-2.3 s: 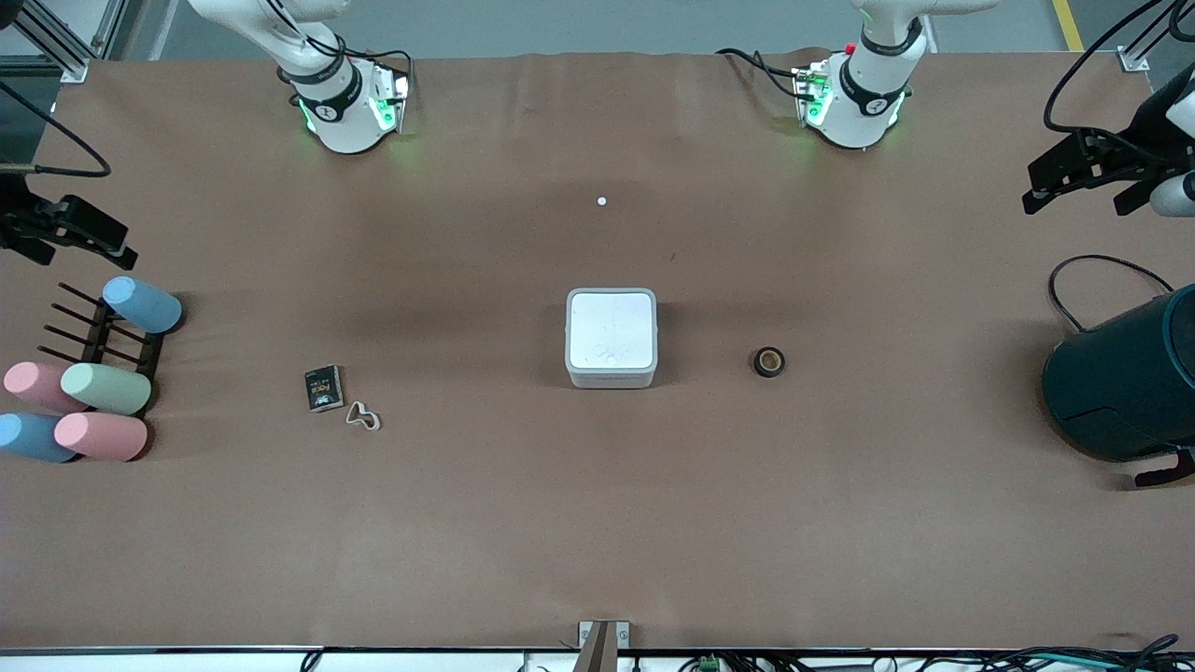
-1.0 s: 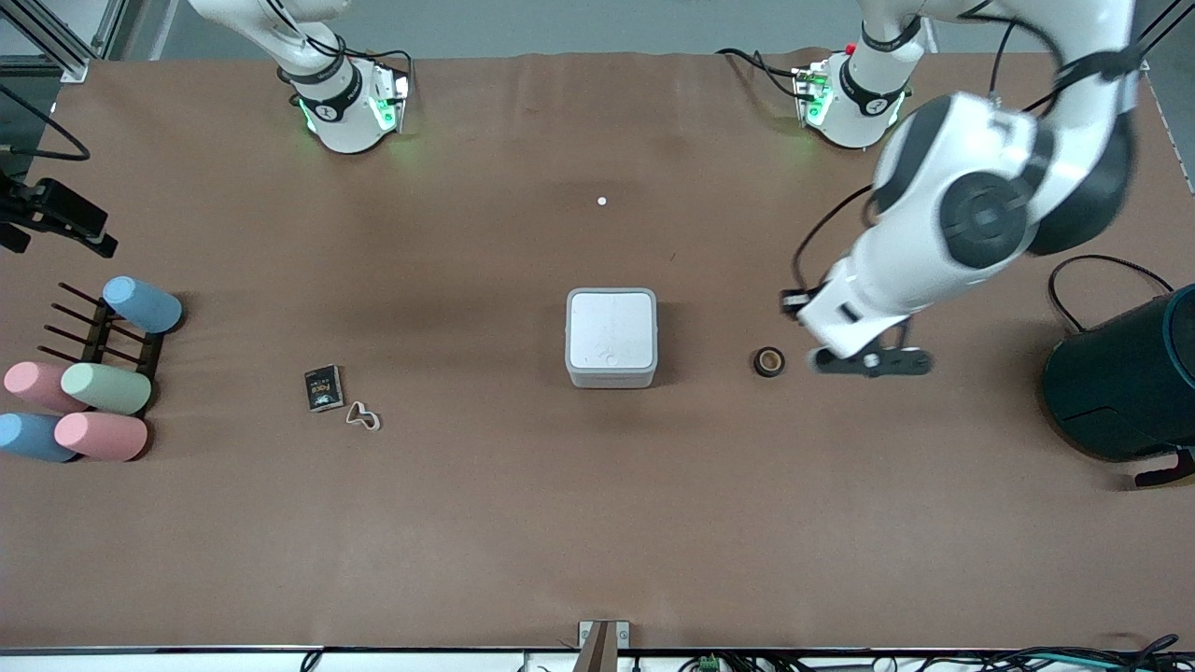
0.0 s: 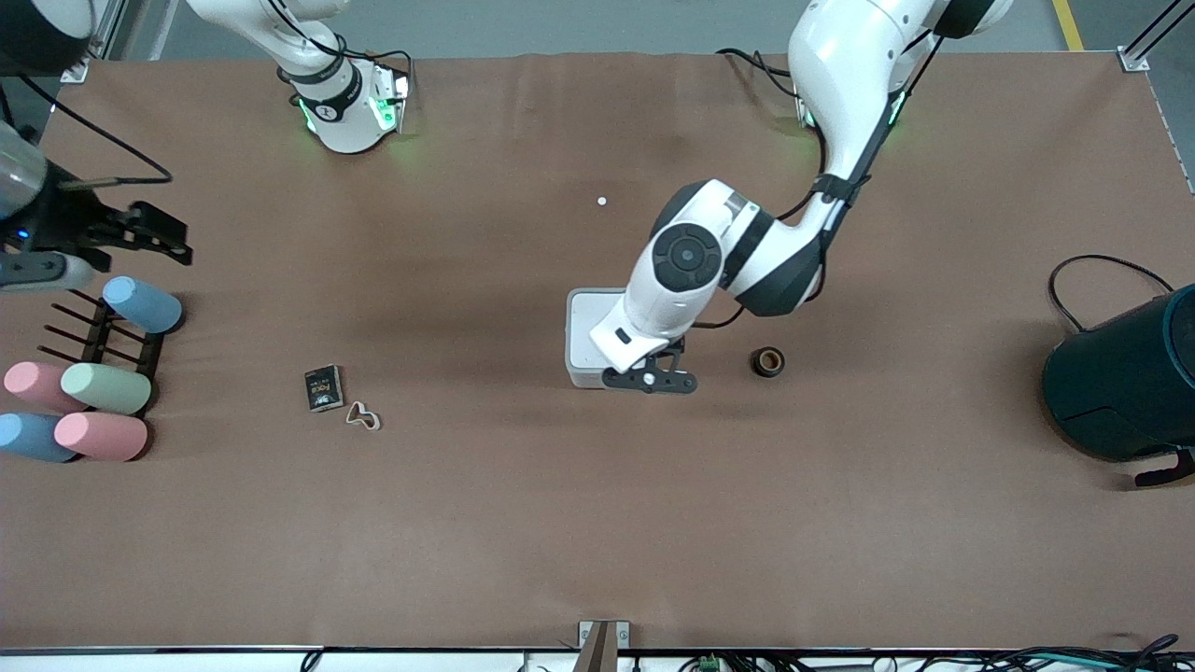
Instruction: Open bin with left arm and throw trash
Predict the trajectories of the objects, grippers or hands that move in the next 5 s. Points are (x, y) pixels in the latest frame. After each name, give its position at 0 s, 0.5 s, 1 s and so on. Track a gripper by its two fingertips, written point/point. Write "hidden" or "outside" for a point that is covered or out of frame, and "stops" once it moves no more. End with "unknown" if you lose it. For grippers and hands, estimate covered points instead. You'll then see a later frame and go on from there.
twisted pale rubber band: (362, 416) (362, 416) (362, 416) (362, 416) hidden hidden hidden hidden hidden hidden (540, 358)
robot's left gripper: (630, 356)/(630, 356) (611, 348)/(611, 348) (610, 353)/(611, 353) (623, 356)/(625, 356) (724, 368)/(761, 367) (758, 379)/(815, 376) (748, 375)/(798, 374) (748, 365)/(795, 363) (751, 363)/(794, 360) stops
robot's right gripper: (115, 266)/(190, 259) (227, 316)/(292, 302) (290, 371)/(344, 344) (325, 416)/(365, 380) (351, 427)/(384, 398) (357, 434)/(384, 410) (359, 436)/(383, 415) (362, 436)/(378, 423) (372, 428)/(374, 426) (435, 422)/(437, 421) (513, 391)/(516, 391)

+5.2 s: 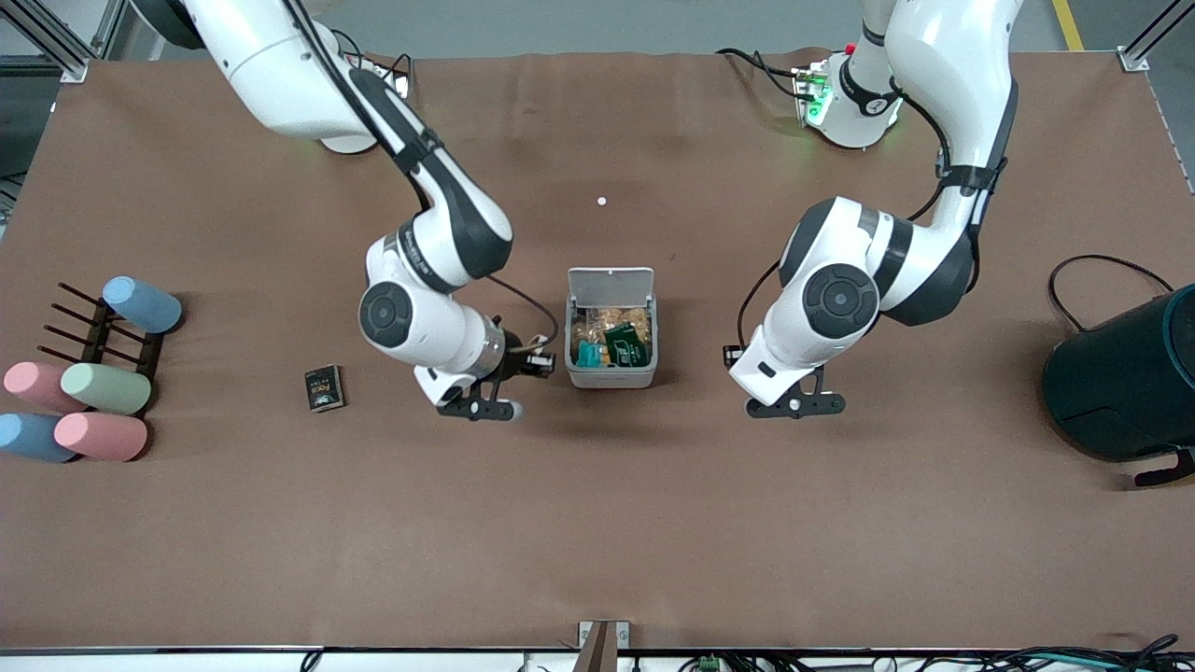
twisted pale rubber band: (540, 358) hidden hidden hidden hidden hidden hidden hidden (588, 329) stops
small black packet: (325, 388) (325, 388) (325, 388) (325, 388) hidden hidden (325, 388) (325, 388) (325, 388) (378, 376) (445, 360)
robot's left gripper: (744, 367)/(775, 365) (727, 369)/(758, 368) (719, 368)/(749, 367) (694, 367)/(725, 365) (630, 349)/(660, 345) (603, 340)/(633, 336) (600, 348)/(634, 343) (588, 353)/(641, 345) (693, 372)/(753, 362) (861, 366)/(926, 350) (981, 322)/(1049, 301)
robot's right gripper: (542, 372)/(545, 372) (578, 336)/(580, 336) (581, 329)/(593, 330) (547, 338)/(589, 342) (429, 393)/(472, 386) (345, 422)/(388, 409) (292, 424)/(332, 406) (297, 408)/(337, 390) (305, 400)/(341, 383) (320, 396)/(341, 386) (389, 389)/(410, 382)

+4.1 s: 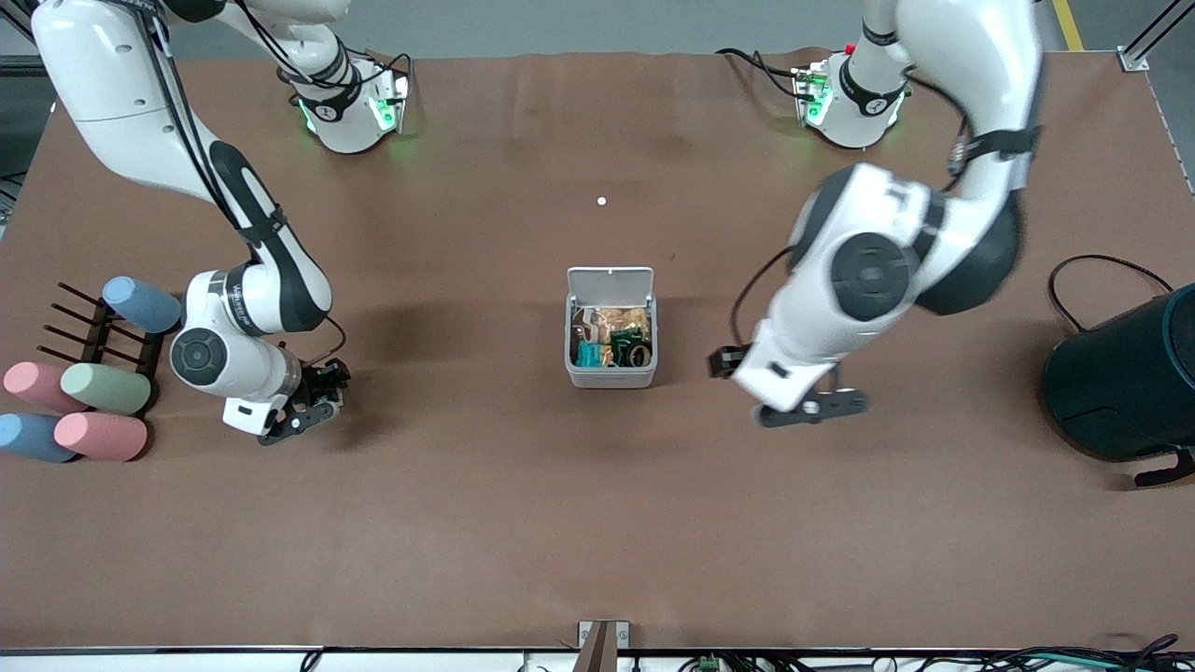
small black packet: (325, 388) (391, 372) (457, 357) (524, 341) (550, 339) (574, 338) stops
robot's left gripper: (726, 373)/(787, 363) (893, 361)/(959, 344) (995, 312)/(1064, 292) (990, 274)/(1065, 258) (975, 270)/(1051, 254) (973, 245)/(1048, 229) (967, 239)/(1041, 223) (986, 232)/(1065, 230) (993, 219)/(1074, 225) (1005, 221)/(1086, 225) (1014, 221)/(1096, 225)
robot's right gripper: (307, 399)/(341, 383) (329, 395)/(349, 386) (408, 384)/(429, 378) (510, 347)/(533, 346) (569, 327)/(593, 328) (564, 341)/(596, 342) (533, 344)/(585, 349) (397, 365)/(453, 363) (277, 363)/(336, 363) (118, 322)/(185, 324) (10, 252)/(91, 255)

